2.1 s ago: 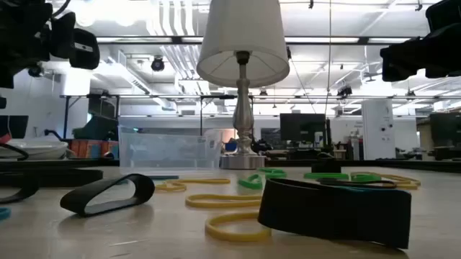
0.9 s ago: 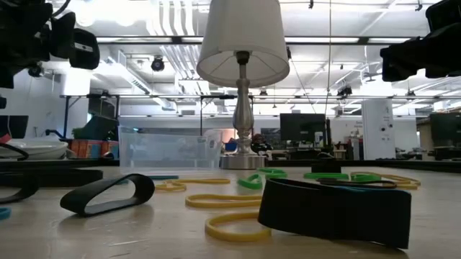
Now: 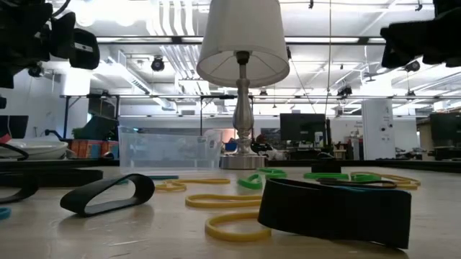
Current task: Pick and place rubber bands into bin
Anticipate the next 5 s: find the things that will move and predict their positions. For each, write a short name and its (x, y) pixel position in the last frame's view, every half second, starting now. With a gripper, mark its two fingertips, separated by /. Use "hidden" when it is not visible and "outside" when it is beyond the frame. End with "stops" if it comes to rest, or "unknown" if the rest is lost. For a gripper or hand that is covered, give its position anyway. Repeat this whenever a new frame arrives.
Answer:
robot's left gripper: (75, 29)/(57, 22) (75, 29)/(57, 23) (72, 4)/outside outside (95, 4)/outside (113, 16)/(103, 11) (148, 49)/(140, 47) (125, 66)/(117, 69) (68, 124)/(62, 129) (31, 156)/(23, 161) (29, 171)/(21, 178)
robot's right gripper: (387, 28)/(381, 30) (387, 21)/(381, 25) (387, 21)/(381, 26) (387, 26)/(380, 30) (389, 7)/(382, 11) (383, 0)/(376, 4) (307, 56)/(305, 56) (300, 86)/(298, 85) (314, 86)/(311, 86) (311, 79)/(308, 79) (310, 78)/(308, 78)

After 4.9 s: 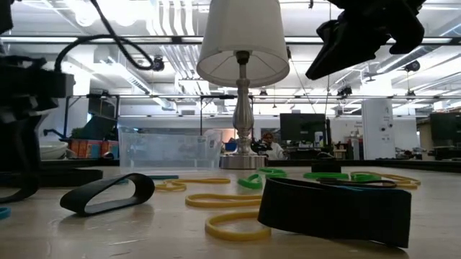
long wide black rubber band: (52, 178) (52, 178) (62, 160) (138, 91) (153, 97) (145, 128) (156, 140) (158, 156) (158, 162) (157, 165) (157, 165)
robot's left gripper: (32, 169)/(23, 175) (24, 180)/(23, 181) (65, 143)/(65, 143) (144, 47)/(144, 47) (157, 55)/(157, 55) (149, 103)/(149, 103) (164, 113)/(164, 113) (164, 113)/(163, 118) (161, 95)/(160, 99) (121, 49)/(114, 51) (104, 24)/(96, 24)
robot's right gripper: (310, 78)/(308, 78) (315, 73)/(312, 73) (320, 65)/(316, 66) (320, 65)/(316, 66) (319, 65)/(316, 66) (320, 67)/(317, 68) (321, 69)/(318, 70) (321, 70)/(318, 71) (333, 108)/(330, 107) (319, 144)/(318, 142) (321, 162)/(321, 160)

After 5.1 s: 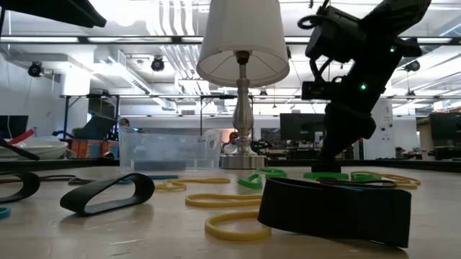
wide black rubber band: (326, 168) (326, 168) (326, 168) (306, 152) (250, 97) (221, 110) (201, 142) (189, 162) stops
robot's left gripper: (104, 24)/(96, 24) (104, 24)/(96, 25) (104, 25)/(96, 25) (104, 25)/(96, 25) (106, 23)/(98, 24) (106, 25)/(98, 25) (106, 24)/(98, 25) (96, 42)/(86, 42) (60, 116)/(54, 117) (57, 153)/(51, 155) (58, 180)/(51, 185)
robot's right gripper: (322, 164)/(322, 162) (326, 167)/(327, 166) (330, 170)/(330, 169) (312, 157)/(312, 157) (252, 95)/(252, 95) (194, 110)/(194, 110) (193, 133)/(193, 133) (191, 113)/(192, 111) (237, 22)/(234, 26) outside (335, 11)/(329, 15)

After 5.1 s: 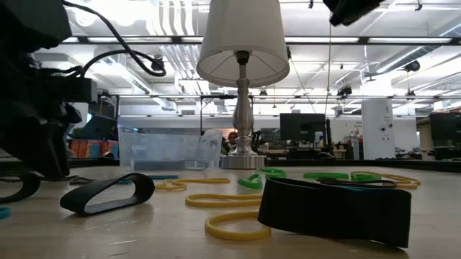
thin dark rubber band: (49, 180) (58, 179) (68, 176) (96, 158) (128, 136) (155, 124) (158, 153) (158, 166) stops
robot's left gripper: (58, 183)/(51, 188) (59, 180)/(50, 183) (65, 177)/(65, 177) (137, 111)/(137, 111) (161, 78)/(161, 78) (157, 120)/(157, 120) (158, 121)/(158, 122) (160, 113)/(160, 119) (136, 42)/(131, 42) (96, 20)/(79, 17) (96, 21)/(79, 17)
robot's right gripper: (339, 20)/(334, 24) (345, 41)/(340, 44) (341, 47)/(336, 50) (334, 55)/(331, 57) (334, 55)/(330, 56) (332, 54)/(329, 56) (333, 58)/(330, 60) (324, 55)/(321, 56) (286, 82)/(284, 82) (267, 116)/(264, 115) (255, 164)/(253, 164)

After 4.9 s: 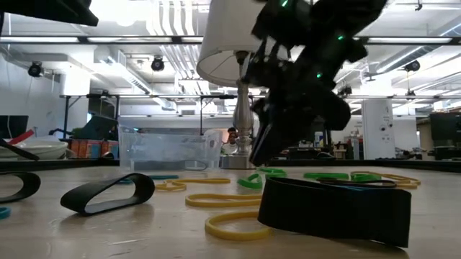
green rubber band: (251, 182) (251, 182) (251, 182) (250, 182) (250, 183) (254, 181) (243, 160) (192, 106) (184, 100) (181, 127) (165, 157)
robot's right gripper: (255, 165)/(253, 164) (256, 168)/(254, 168) (253, 168)/(251, 168) (253, 168)/(250, 168) (254, 190)/(251, 188) (269, 187)/(269, 187) (232, 148)/(232, 148) (184, 76)/(184, 76) (188, 92)/(188, 92) (182, 118)/(182, 118) (178, 118)/(182, 115)

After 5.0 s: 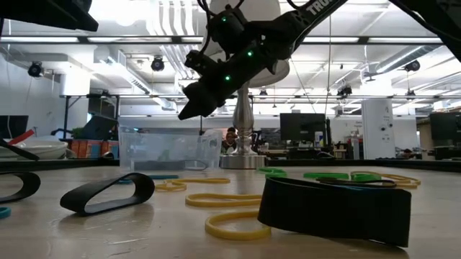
wide black rubber band: (10, 188) (10, 188) (10, 188) (10, 188) (12, 186) (13, 183) (15, 183) (14, 183) (37, 161) (98, 102) (137, 64)
robot's left gripper: (95, 27)/(78, 25) (94, 48)/(77, 48) (54, 125)/(23, 129) (30, 184)/outside (31, 177)/outside (32, 172)/outside (59, 166)/(19, 177) (52, 178)/(11, 187) (45, 179)/(43, 180) (132, 85)/(132, 85) (150, 71)/(150, 72)
robot's right gripper: (178, 118)/(182, 115) (198, 109)/(198, 108) (254, 52)/(249, 57) (291, 11)/(282, 18) (294, 12)/(287, 17) (299, 27)/(291, 32) (302, 36)/(294, 41) (298, 33)/(291, 38) (298, 34)/(291, 38) (297, 48)/(291, 51) (300, 60)/(293, 63)

